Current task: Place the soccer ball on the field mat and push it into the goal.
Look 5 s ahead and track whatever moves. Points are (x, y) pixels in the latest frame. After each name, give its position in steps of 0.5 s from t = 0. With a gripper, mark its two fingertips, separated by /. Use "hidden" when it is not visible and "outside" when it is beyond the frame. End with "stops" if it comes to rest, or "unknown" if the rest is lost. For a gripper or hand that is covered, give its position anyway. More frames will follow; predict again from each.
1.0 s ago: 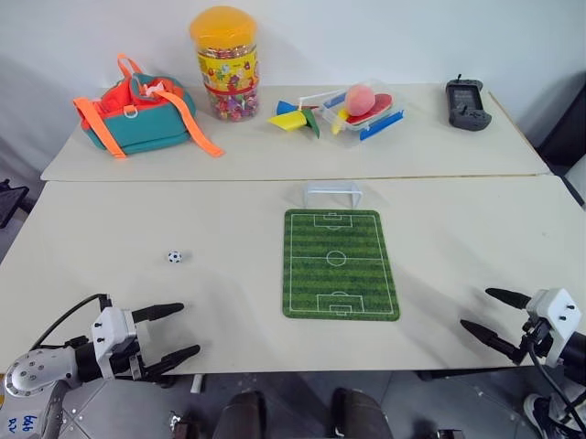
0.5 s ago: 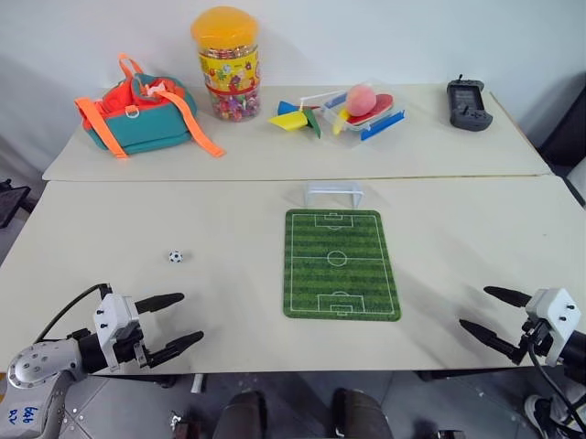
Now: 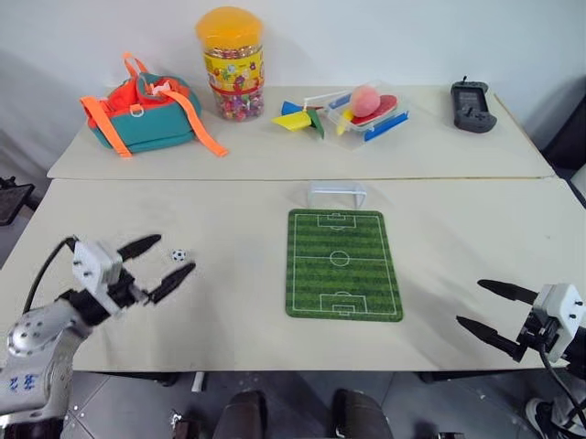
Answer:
small black-and-white soccer ball: (179, 255) (179, 255) (180, 255) (245, 262) (323, 299) (342, 304) (344, 304) (344, 303) (343, 290) (344, 258) hidden
left gripper: (161, 236)/(195, 264) (162, 243)/(197, 258) (186, 249)/(199, 258) (254, 253)/(262, 266) (333, 291)/(337, 308) (352, 297)/(356, 313) (356, 294)/(359, 318) (357, 274)/(361, 318) (356, 259)/(359, 287) (358, 241)/(362, 252) (354, 228)/(358, 233)
right gripper: (477, 282)/(456, 317) (474, 279)/(452, 314) (476, 281)/(453, 316) (475, 288)/(459, 330) (482, 308)/(467, 354) (488, 317)/(470, 364) (496, 318)/(474, 363) (495, 316)/(473, 360) (491, 318)/(470, 363) (488, 323)/(465, 366) (488, 324)/(463, 366)

